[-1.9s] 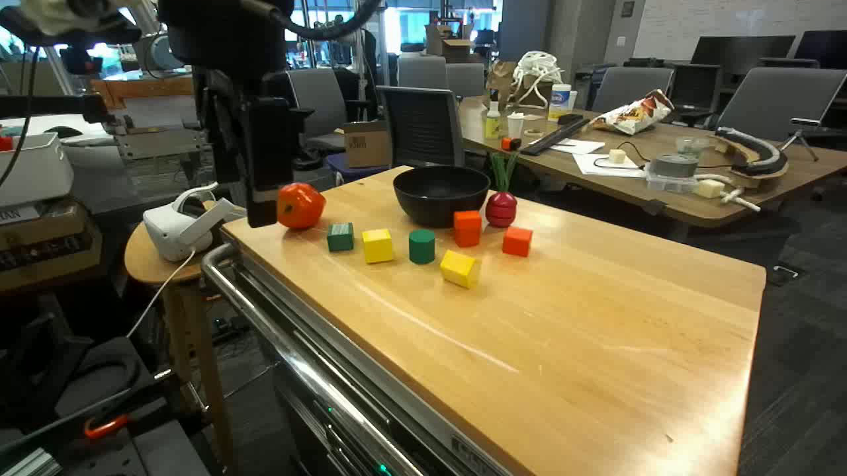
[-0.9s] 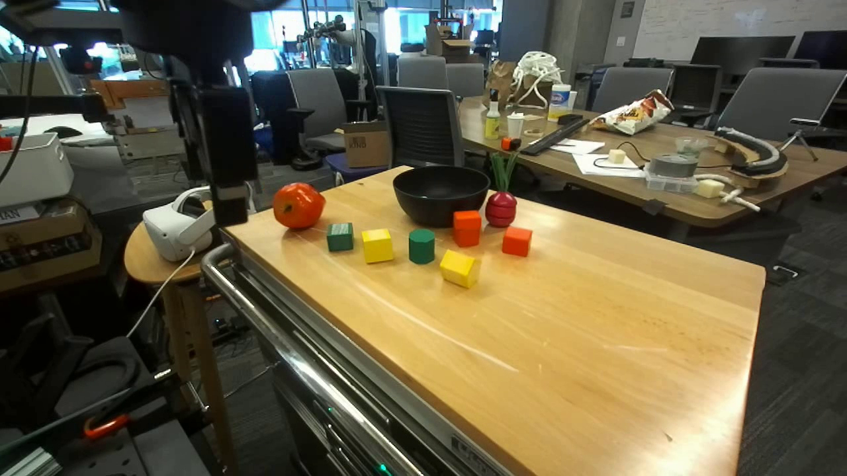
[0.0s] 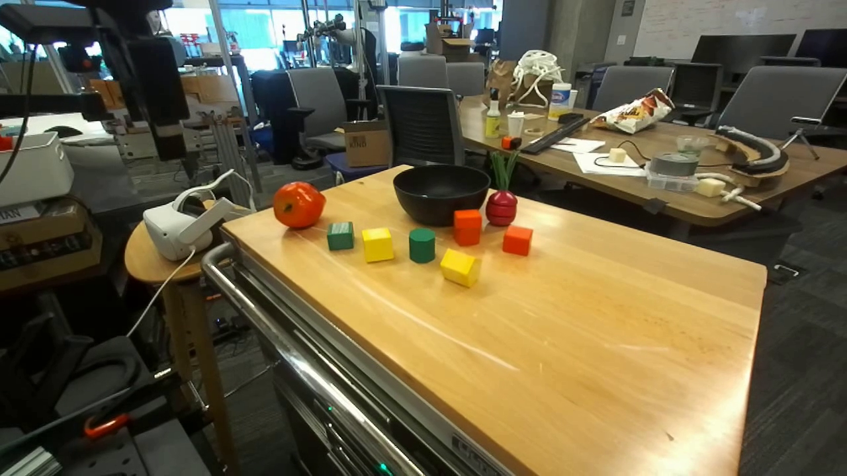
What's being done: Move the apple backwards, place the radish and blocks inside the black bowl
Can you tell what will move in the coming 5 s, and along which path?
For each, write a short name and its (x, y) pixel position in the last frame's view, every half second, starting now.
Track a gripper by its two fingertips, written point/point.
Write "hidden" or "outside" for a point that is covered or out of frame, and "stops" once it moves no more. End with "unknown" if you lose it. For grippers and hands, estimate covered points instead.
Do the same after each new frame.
gripper: (176, 159)/(147, 125) (176, 159)/(147, 124) (188, 156)/(158, 122) (282, 122)/(236, 105) (280, 170)/(230, 159) (278, 171)/(228, 162) (288, 176)/(240, 174) (319, 158)/(273, 170) (321, 170)/(274, 181) (318, 196)/(272, 201) (317, 213)/(282, 211)

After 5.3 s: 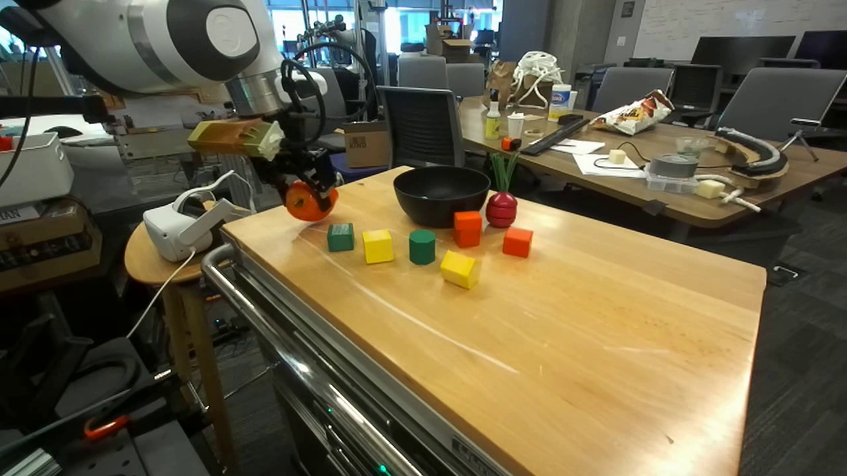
red-orange toy apple: (311, 198) (371, 132) (401, 126) (443, 124) (443, 138) (392, 154) (332, 140) (323, 153) (321, 170) (319, 188) (355, 168)
gripper: (324, 208)/(291, 205) (387, 132)/(349, 139) (405, 141)/(372, 142) (460, 126)/(428, 132) (447, 161)/(430, 156) (386, 174)/(383, 156) (328, 151)/(319, 131) (315, 171)/(294, 156) (315, 190)/(290, 177) (324, 204)/(297, 193) (369, 175)/(341, 167)

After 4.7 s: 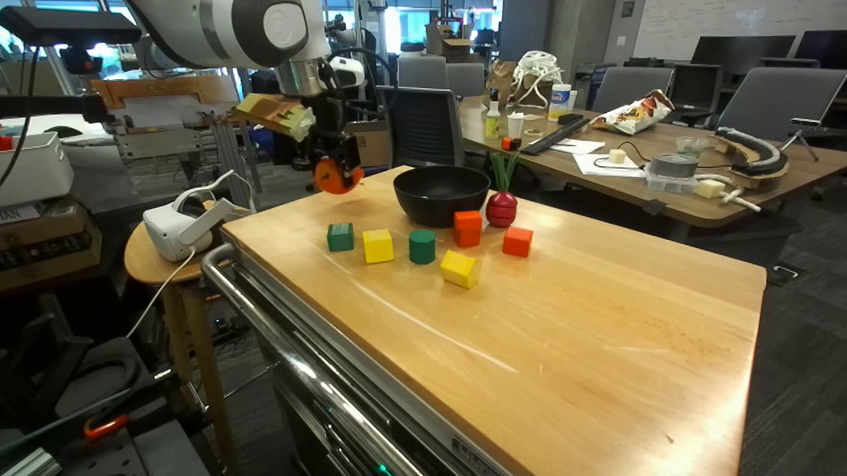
red-orange toy apple: (339, 173) (370, 163) (394, 155) (405, 148) (404, 154) (399, 164) (398, 168) (406, 171) stops
gripper: (346, 187)/(319, 177) (380, 174)/(353, 168) (406, 162)/(378, 160) (420, 152)/(391, 153) (418, 160)/(389, 161) (414, 170)/(385, 171) (417, 169)/(382, 171) (429, 145)/(395, 145) stops

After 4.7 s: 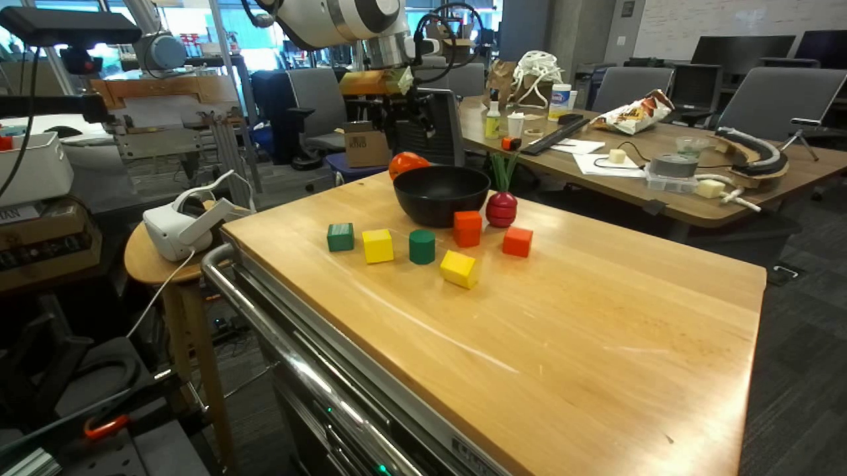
gripper: (428, 149)/(394, 149) (428, 149)/(394, 149) (428, 149)/(394, 149) (444, 136)/(407, 140) (473, 95)/(431, 101) (478, 103)/(436, 109) (526, 99)/(481, 112) (527, 130)/(484, 136) (515, 163)/(476, 161) (508, 180)/(491, 179) (504, 176)/(503, 176)

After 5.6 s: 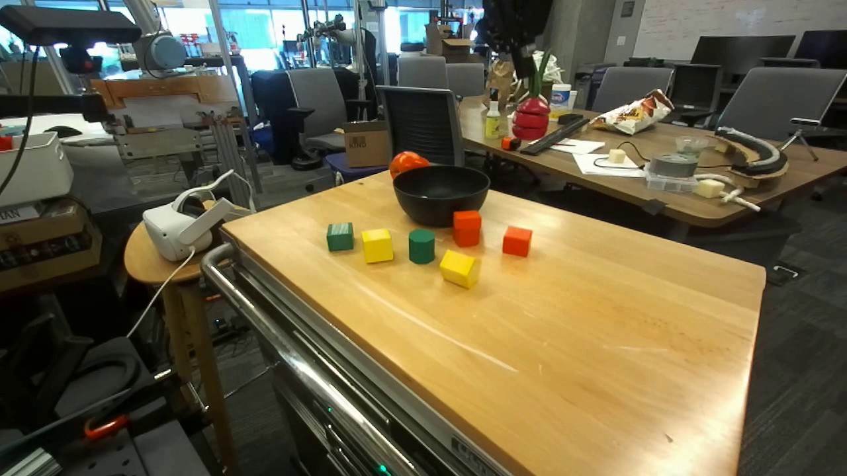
toy radish with green leaves: (532, 104) (489, 121) (461, 143) (456, 183) (457, 191) stops
gripper: (530, 80)/(529, 80) (484, 87)/(483, 87) (452, 119)/(451, 119) (457, 154)/(451, 155) (501, 129)/(476, 135) (559, 136)/(516, 130) (566, 162)/(528, 151) (571, 219)/(543, 201) (557, 237)/(533, 218) (530, 249)/(514, 229) (506, 251)/(502, 239)

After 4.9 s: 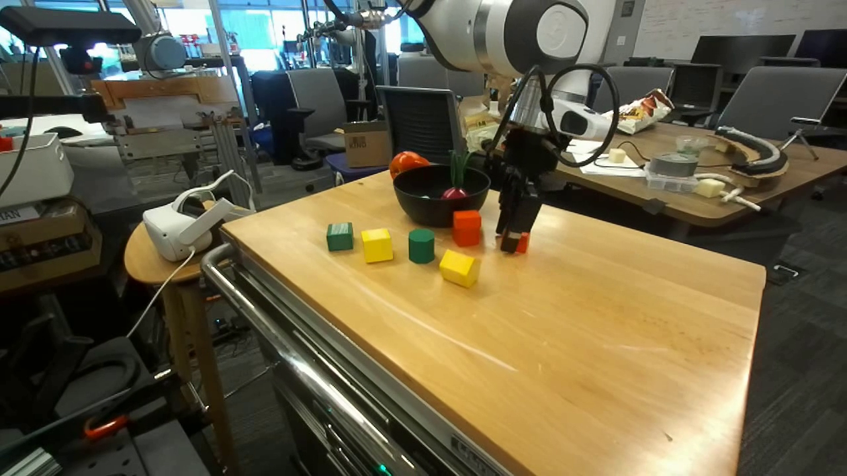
red cube block: (515, 241) (528, 222) (489, 142) (452, 140) (435, 180) (430, 195) stops
gripper: (508, 254)/(502, 239) (516, 241)/(513, 230) (506, 143)/(495, 135) (434, 150)/(421, 144) (443, 195)/(428, 190) (459, 180)/(426, 173) (509, 166)/(464, 154) (515, 185)/(471, 167) (528, 213)/(492, 189) (533, 247)/(505, 215) (516, 252)/(491, 223)

